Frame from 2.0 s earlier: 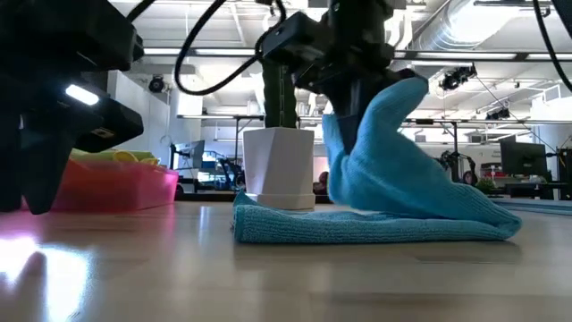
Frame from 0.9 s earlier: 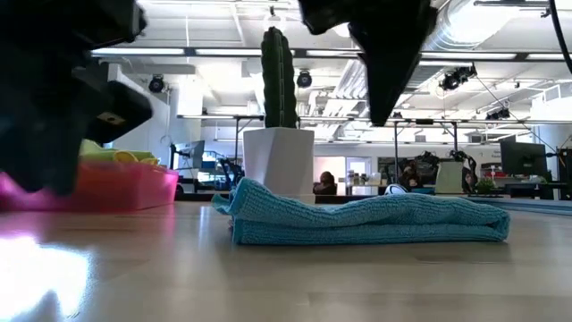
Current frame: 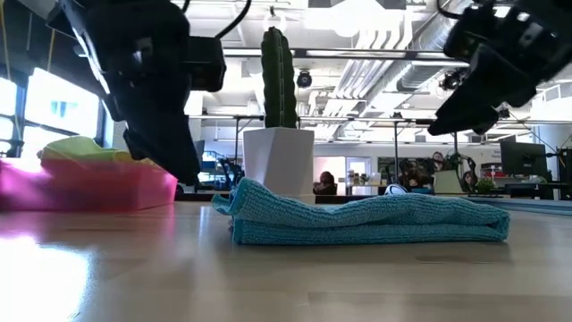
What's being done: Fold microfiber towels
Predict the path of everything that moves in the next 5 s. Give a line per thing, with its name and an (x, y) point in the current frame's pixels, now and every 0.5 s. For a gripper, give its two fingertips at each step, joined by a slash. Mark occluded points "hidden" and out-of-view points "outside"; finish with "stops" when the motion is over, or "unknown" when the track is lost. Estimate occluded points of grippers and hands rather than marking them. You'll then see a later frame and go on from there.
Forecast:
blue microfiber towel: (366, 217) (366, 217) (366, 217) (367, 217) (371, 217) (380, 218) (369, 221) (242, 209) (76, 176) (94, 146) (107, 122)
robot's left gripper: (191, 170)/(191, 161) (234, 150)/(241, 133) (243, 148)/(257, 131) (203, 174)/(224, 158) (219, 211)/(262, 176) (253, 233)/(295, 195) (278, 222)/(284, 218) (187, 173)/(187, 172) (86, 134)/(86, 134) (126, 94)/(126, 94) (134, 85)/(133, 85)
robot's right gripper: (435, 118)/(428, 132) (436, 99)/(428, 112) (433, 101)/(427, 114) (433, 101)/(427, 114) (435, 109)/(429, 121) (438, 118)/(432, 129) (438, 118)/(432, 129) (438, 119)/(432, 130) (440, 123)/(433, 133) (441, 127)/(435, 137) (442, 129)/(436, 139)

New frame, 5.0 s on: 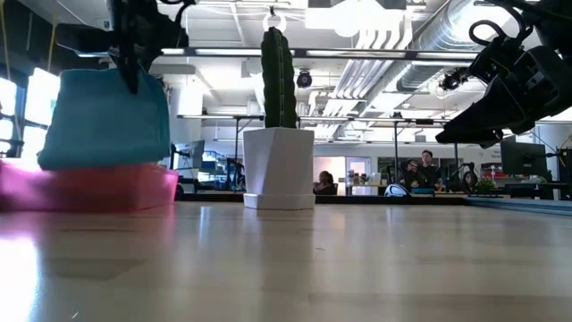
blue microfiber towel: (107, 122) (105, 109) (103, 97) (93, 100) (96, 115) (99, 130) (100, 140) (96, 148) stops
robot's left gripper: (134, 85)/(133, 85) (126, 69)/(121, 69) (124, 43)/(118, 43) (111, 45)/(105, 46) (103, 68)/(95, 68) (133, 99)/(125, 99) (144, 118)/(136, 118) (164, 99)/(164, 101) (152, 71)/(157, 67) (174, 79)/(180, 74) (169, 101)/(174, 97)

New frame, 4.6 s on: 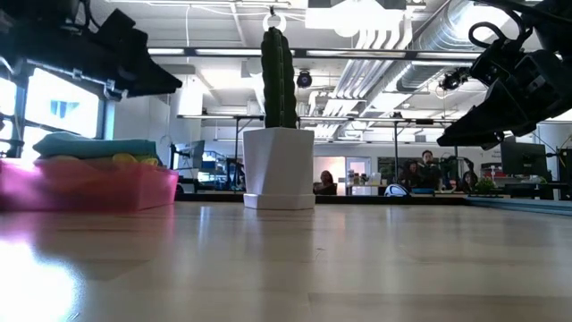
robot's left gripper: (174, 82)/(180, 77) (167, 107)/(172, 103) (165, 114)/(170, 111) (163, 98)/(168, 93) (153, 76)/(160, 69) (145, 71)/(153, 64) stops
robot's right gripper: (444, 133)/(437, 142) (444, 133)/(437, 142) (444, 133)/(437, 142) (444, 133)/(437, 142) (450, 105)/(442, 117) (447, 82)/(441, 96) (429, 102)/(432, 112) (433, 114)/(441, 121) (437, 51)/(440, 61) (439, 57)/(442, 65) (437, 64)/(439, 72)

